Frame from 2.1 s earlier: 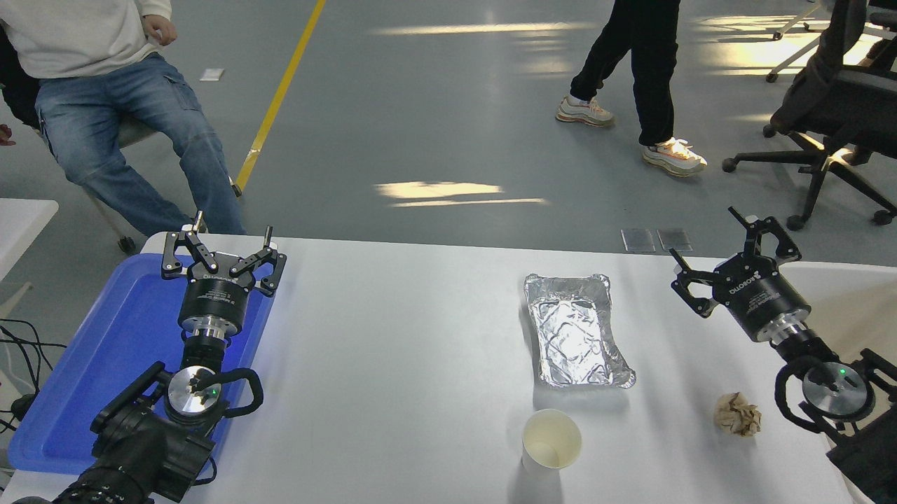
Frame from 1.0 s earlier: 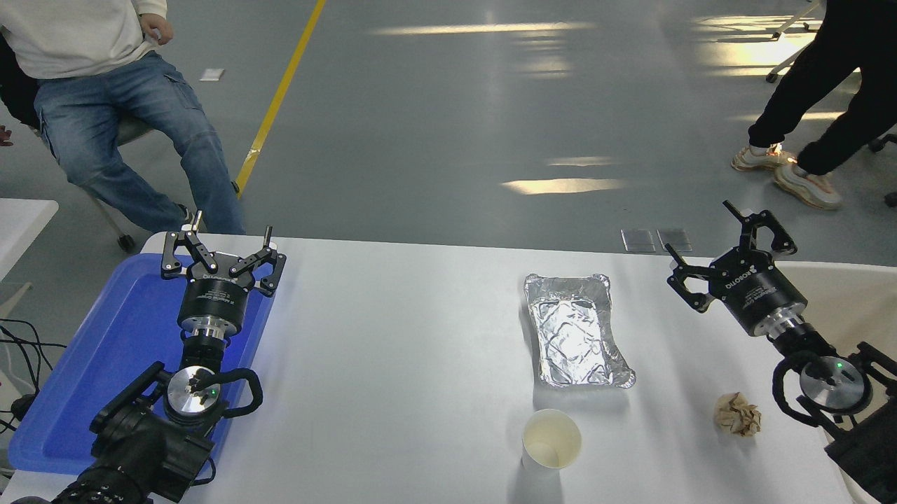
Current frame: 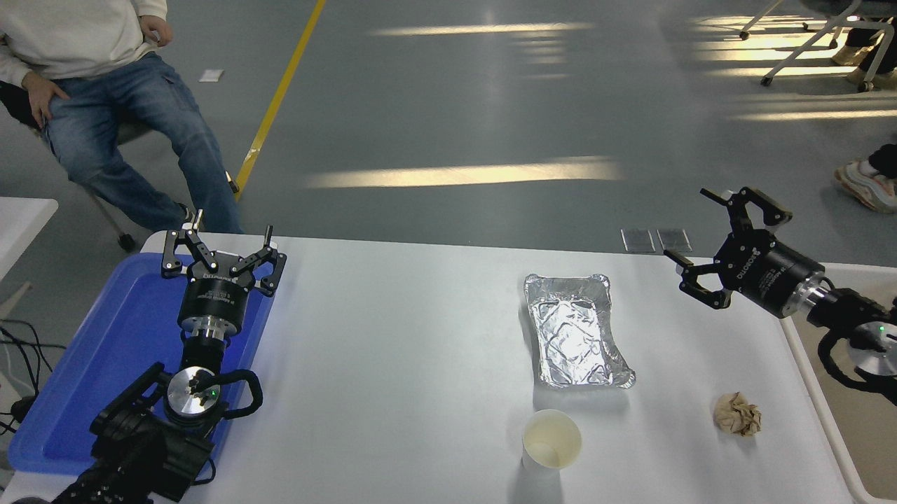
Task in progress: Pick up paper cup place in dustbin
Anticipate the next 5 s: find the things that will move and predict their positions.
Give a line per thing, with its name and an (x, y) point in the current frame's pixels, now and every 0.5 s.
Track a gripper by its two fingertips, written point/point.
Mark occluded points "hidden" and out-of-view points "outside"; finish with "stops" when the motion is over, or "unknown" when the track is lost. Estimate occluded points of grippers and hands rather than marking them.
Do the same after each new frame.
robot's right gripper: (693, 199)/(665, 255) (661, 223)/(661, 280) (636, 258)/(661, 305) (634, 298)/(680, 328) (630, 312)/(684, 331) (619, 330)/(680, 341) (594, 344)/(660, 358) (585, 343)/(653, 357) (575, 353)/(642, 364) (560, 391)/(621, 392) (544, 419)/(599, 417)

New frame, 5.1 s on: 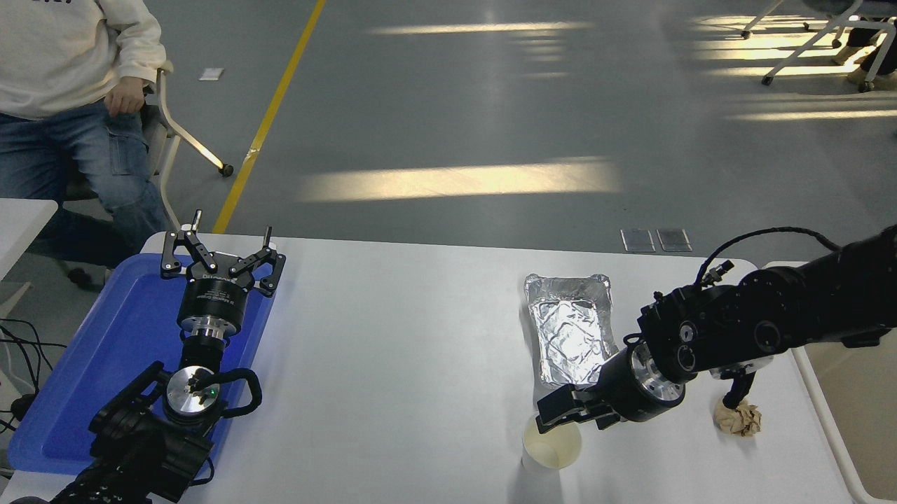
white paper cup: (551, 442) (551, 442) (551, 442) (549, 443) (539, 450) (543, 448) (566, 406) (598, 353) (622, 326) (672, 313) (745, 305)
robot's right gripper: (543, 421)/(597, 419) (544, 434)/(597, 430) (542, 444)/(594, 439) (550, 453)/(575, 450) (557, 457)/(557, 457) (560, 450)/(560, 450) (588, 405)/(588, 405) (621, 351)/(621, 351) (650, 318)/(650, 318) (669, 310)/(669, 310) (776, 296)/(776, 296)

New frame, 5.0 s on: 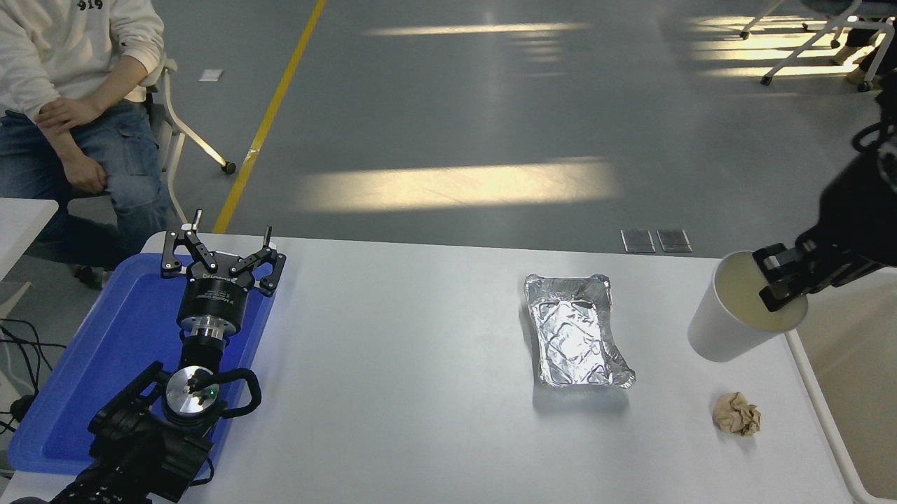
white paper cup: (747, 305) (845, 273) (890, 268) (895, 293) (886, 338) (873, 387) (865, 399) hidden hidden hidden hidden
robot's right gripper: (781, 295)/(781, 295) (895, 268)/(895, 268) outside outside outside outside (878, 379)/outside (848, 317)/outside (789, 241)/(849, 253) (724, 226)/(780, 231) (687, 240)/(741, 237)

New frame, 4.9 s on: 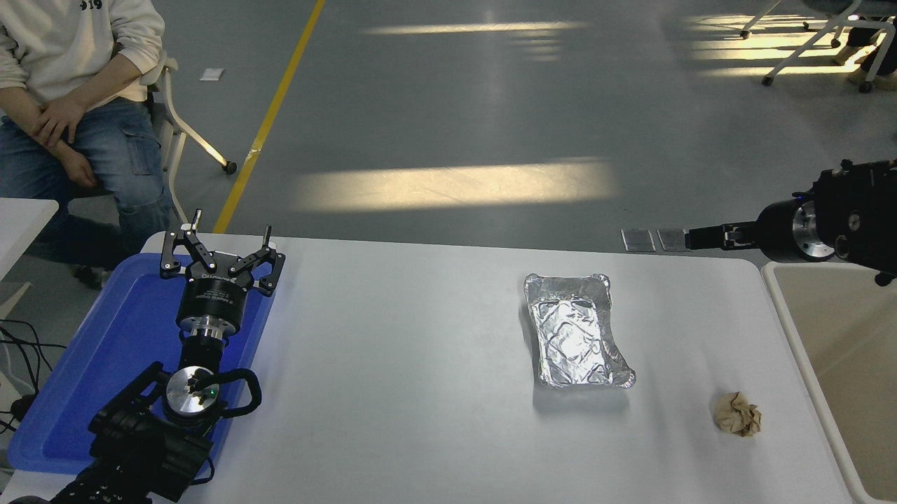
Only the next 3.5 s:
robot's right gripper: (694, 238)/(748, 236) (643, 247)/(697, 242) (566, 296)/(623, 297) (526, 313)/(588, 329) (539, 316)/(602, 339) (554, 314)/(619, 330) (569, 313)/(636, 320) (576, 311)/(645, 316)

